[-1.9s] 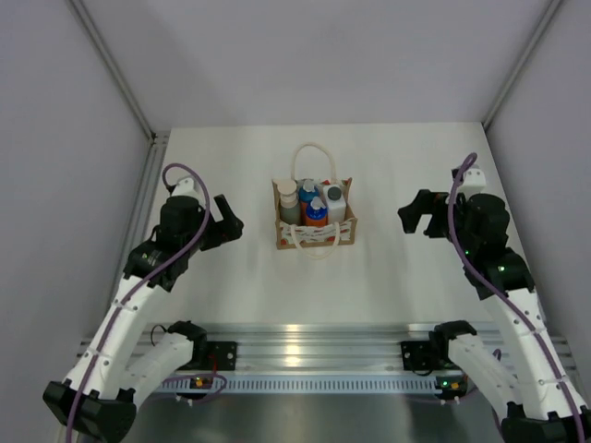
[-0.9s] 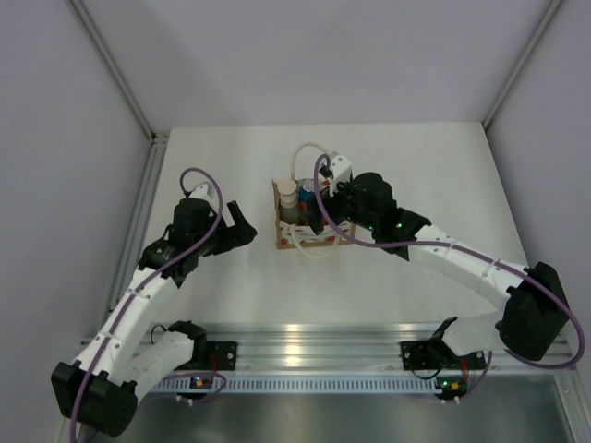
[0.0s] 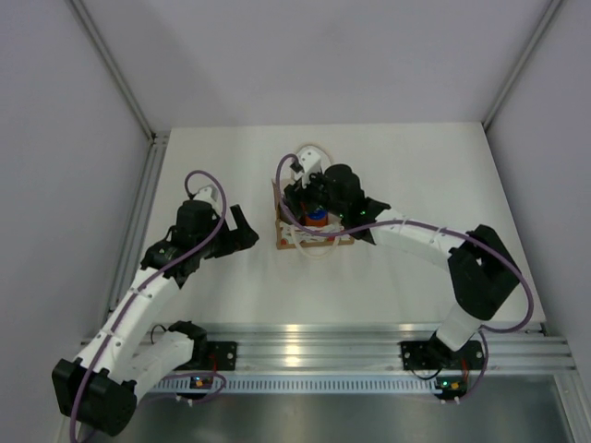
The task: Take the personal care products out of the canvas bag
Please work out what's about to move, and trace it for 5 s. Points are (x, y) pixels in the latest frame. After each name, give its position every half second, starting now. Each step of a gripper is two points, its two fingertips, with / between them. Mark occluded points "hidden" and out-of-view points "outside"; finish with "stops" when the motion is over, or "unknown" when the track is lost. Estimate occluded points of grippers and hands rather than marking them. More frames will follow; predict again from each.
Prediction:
grey-green bottle with beige pump: (290, 208) (290, 208) (290, 208) (290, 208) (291, 207) (291, 202) (292, 189) (299, 171) (353, 158) (376, 169) (381, 183)
robot's right gripper: (282, 199)/(297, 184) (275, 199)/(287, 185) (272, 197)/(282, 186) (272, 197)/(281, 186) (274, 194)/(284, 184) (275, 187)/(286, 177) (276, 163)/(289, 153) (287, 137)/(302, 127) (345, 108)/(363, 101) (379, 136)/(395, 132) (383, 158)/(399, 155)

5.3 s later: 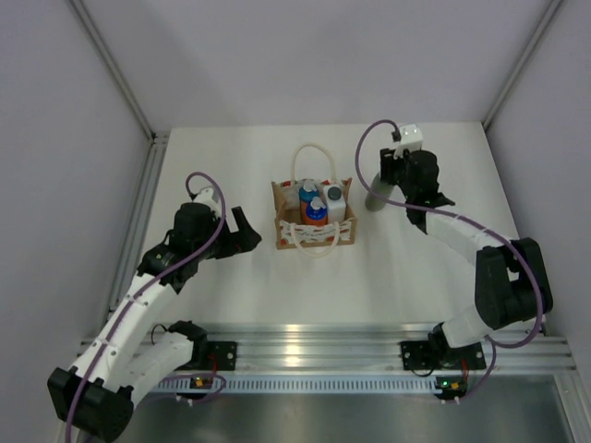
robot's left gripper: (230, 244)/(259, 237) (235, 234)/(264, 226) (257, 219)/(285, 212) (276, 216)/(281, 215) stops
robot's right gripper: (382, 161)/(399, 157) (375, 145)/(408, 138) (335, 184)/(359, 176) (332, 195)/(352, 188) (324, 199)/(341, 193) (323, 197)/(338, 192) (322, 201)/(338, 195) (323, 200)/(337, 195) (323, 199)/(337, 195) (327, 201)/(341, 196) (330, 194)/(344, 188)

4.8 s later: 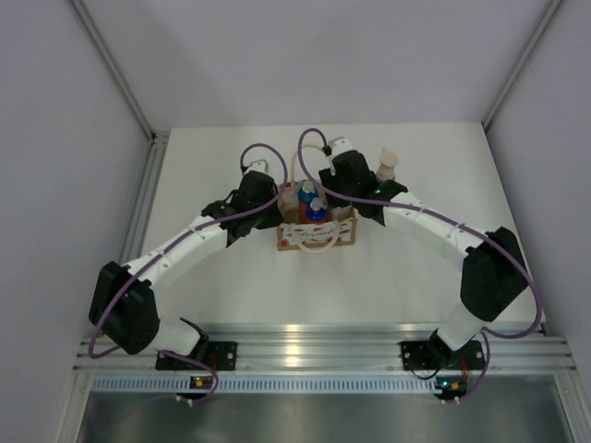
white bottle with dark cap: (340, 201) (343, 194) (364, 178) (391, 196) (397, 233) stops
robot's right gripper: (329, 195)/(343, 189) (332, 186)/(347, 181) (358, 163)/(375, 158) (387, 183)/(404, 179) (392, 223)/(408, 220) (392, 218)/(408, 216) (386, 217)/(410, 214) (374, 194)/(402, 190) (311, 206)/(334, 193) (302, 213)/(323, 199) (303, 219)/(322, 207)

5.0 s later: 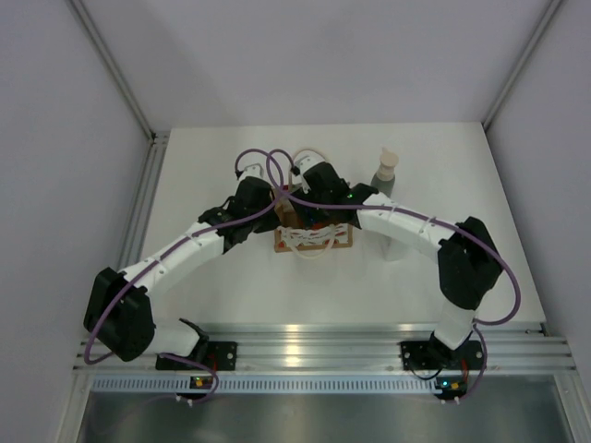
orange bottle with dark blue top: (315, 219) (316, 219) (316, 219) (317, 218) (320, 211) (325, 201) (365, 180) (425, 187) (435, 212) stops
robot's right gripper: (303, 219)/(323, 207) (301, 217)/(320, 206) (303, 216)/(317, 207) (306, 215)/(321, 206) (309, 207)/(324, 198) (315, 192)/(331, 183) (341, 171)/(361, 164) (436, 156)/(458, 158) (433, 201)/(452, 205) (429, 200)/(446, 204) (421, 189)/(450, 195)

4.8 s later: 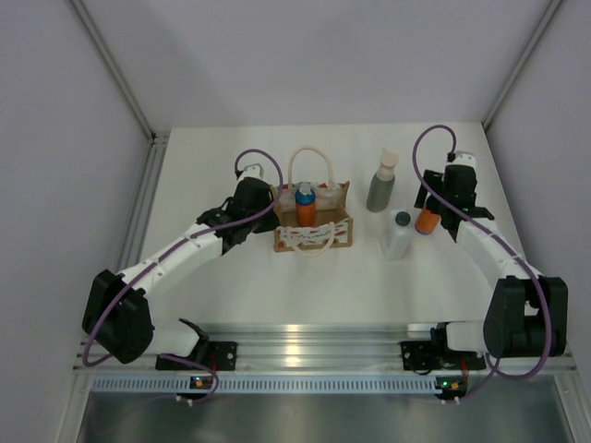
robot's right gripper: (422, 197)/(449, 203) (415, 171)/(445, 175) (337, 191)/(363, 181) (303, 193)/(327, 183) (295, 192)/(318, 183) (291, 195)/(315, 185) (292, 191)/(317, 181) (289, 202)/(314, 192) (289, 206)/(313, 197) (294, 200)/(314, 194) (298, 199)/(315, 194)

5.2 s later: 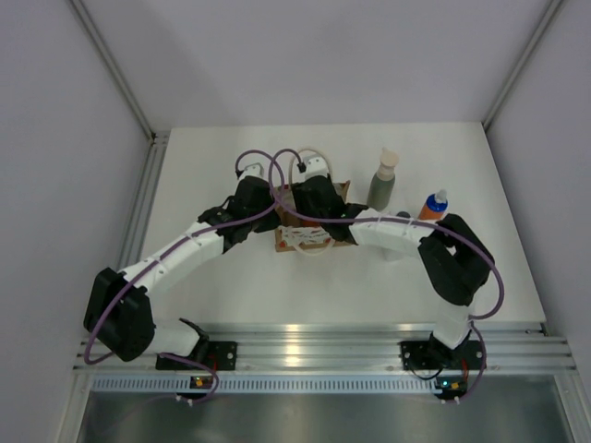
orange bottle with teal-blue top: (309, 210) (313, 208) (317, 198) (331, 193) (357, 246) (345, 264) (342, 269) stops
robot's left gripper: (276, 219)/(278, 219) (276, 219)/(278, 219) (276, 219)/(278, 219) (276, 219)/(278, 219) (273, 220)/(281, 218) (261, 218)/(291, 211) (238, 208)/(270, 200) (212, 216)/(246, 207) (189, 234)/(225, 224) (169, 242)/(206, 232) (164, 245)/(201, 234)
robot's right gripper: (300, 202)/(317, 196) (300, 198)/(316, 192) (304, 188)/(321, 181) (324, 179)/(343, 170) (349, 232)/(366, 222) (336, 262)/(351, 251) (330, 264)/(347, 250) (329, 256)/(357, 235) (368, 234)/(405, 225) (406, 235)/(447, 233) (418, 235)/(460, 234)

